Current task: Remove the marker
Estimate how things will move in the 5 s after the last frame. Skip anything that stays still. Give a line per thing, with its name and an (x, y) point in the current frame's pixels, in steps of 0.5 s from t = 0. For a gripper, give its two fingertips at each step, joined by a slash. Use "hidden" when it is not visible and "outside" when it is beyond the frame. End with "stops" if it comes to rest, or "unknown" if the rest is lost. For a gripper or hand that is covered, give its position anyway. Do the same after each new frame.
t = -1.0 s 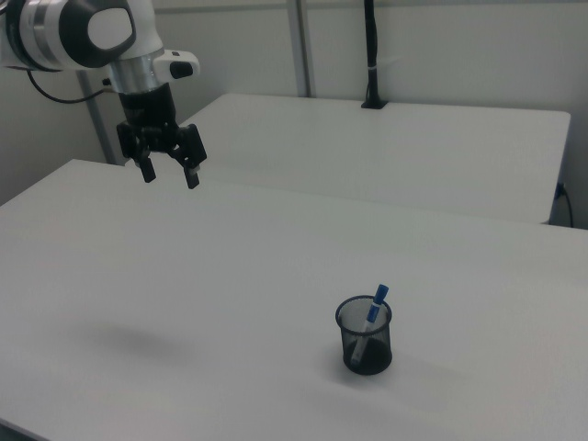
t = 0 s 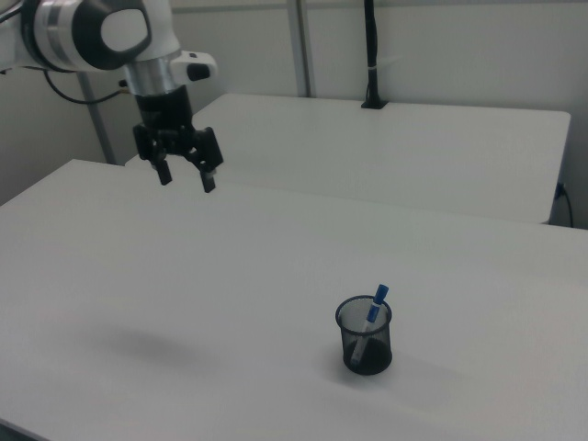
blue and white marker: (369, 324) (369, 324) (369, 324) (369, 324) (368, 324) (368, 307) (369, 280) (344, 269) (297, 284) (292, 308) (288, 331)
gripper: (211, 190)/(171, 184) (288, 213)/(247, 205) (359, 251)/(315, 242) (392, 285)/(355, 276) (393, 297)/(374, 292) (392, 298)/(383, 296) (393, 264)/(384, 262) (360, 228)/(351, 227) (309, 256)/(301, 254) (303, 306)/(294, 304) (308, 287)/(274, 280)

